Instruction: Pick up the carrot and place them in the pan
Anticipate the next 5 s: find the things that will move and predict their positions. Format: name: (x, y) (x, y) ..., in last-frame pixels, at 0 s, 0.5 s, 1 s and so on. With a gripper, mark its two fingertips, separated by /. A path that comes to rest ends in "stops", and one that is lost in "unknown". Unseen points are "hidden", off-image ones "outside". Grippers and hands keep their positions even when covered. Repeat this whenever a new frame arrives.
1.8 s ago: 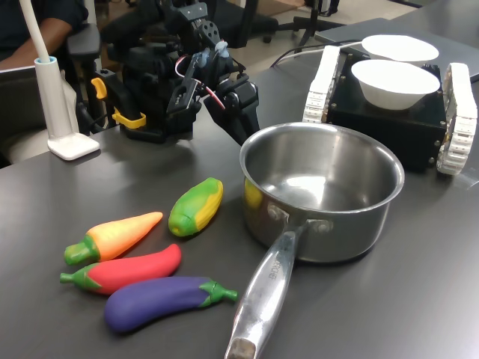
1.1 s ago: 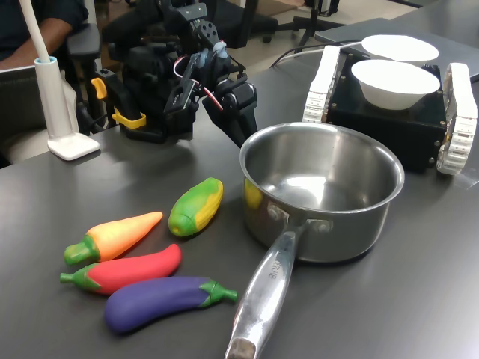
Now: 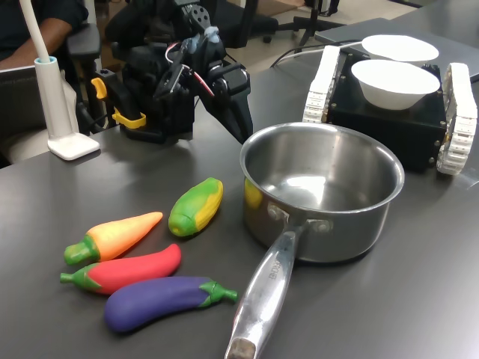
black robot gripper: (245, 147)/(249, 144) (239, 137)/(242, 135) (234, 125)/(237, 123) (232, 107)/(235, 106) (229, 91)/(232, 91) (225, 88)/(228, 87) (221, 85)/(224, 84) (194, 101)/(197, 100) (163, 117)/(166, 117) (142, 122)/(145, 123) (124, 144)/(139, 146)

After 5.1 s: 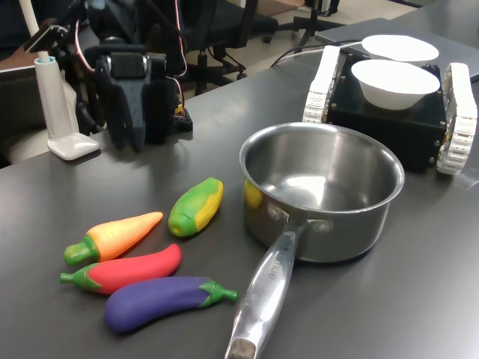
orange toy carrot: (113, 238) (113, 238) (114, 239) (114, 239) (115, 240) (114, 238) (114, 239) (116, 240) (114, 236) (108, 225) (121, 194)
black robot gripper: (121, 148)/(138, 151) (114, 168)/(140, 177) (114, 188)/(138, 201) (113, 207)/(136, 225) (113, 227)/(135, 248) (116, 228)/(130, 245) (118, 230)/(130, 246) (118, 231)/(136, 253) (118, 229)/(127, 244) (113, 222)/(118, 233) (124, 190)/(130, 201)

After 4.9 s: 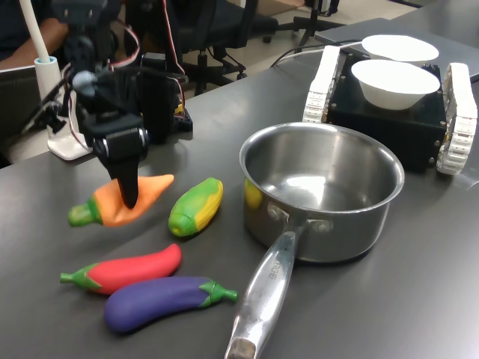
orange toy carrot: (121, 201) (121, 163) (129, 87) (165, 38) (217, 3) (256, 24) (296, 45) (312, 80) (312, 114) (314, 125) (327, 197)
black robot gripper: (124, 197)/(130, 208) (125, 161)/(131, 171) (132, 85)/(138, 93) (169, 35)/(175, 41) (219, 0)/(226, 0) (257, 23)/(267, 22) (295, 46)/(307, 45) (312, 79)/(324, 80) (311, 112)/(323, 116) (309, 125)/(332, 124) (320, 126)/(360, 88)

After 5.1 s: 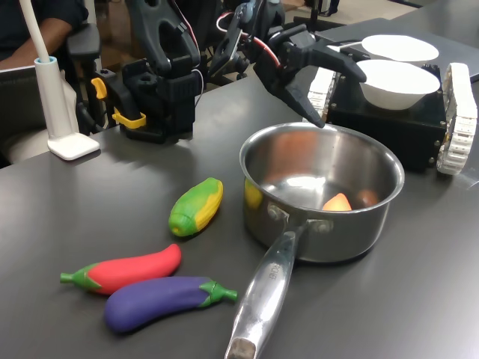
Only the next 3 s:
black robot gripper: (323, 126)/(365, 80) (317, 114)/(355, 62) (301, 112)/(327, 77) (285, 110)/(300, 91) (269, 108)/(272, 105) (255, 141)/(259, 139) (248, 155)/(252, 153)

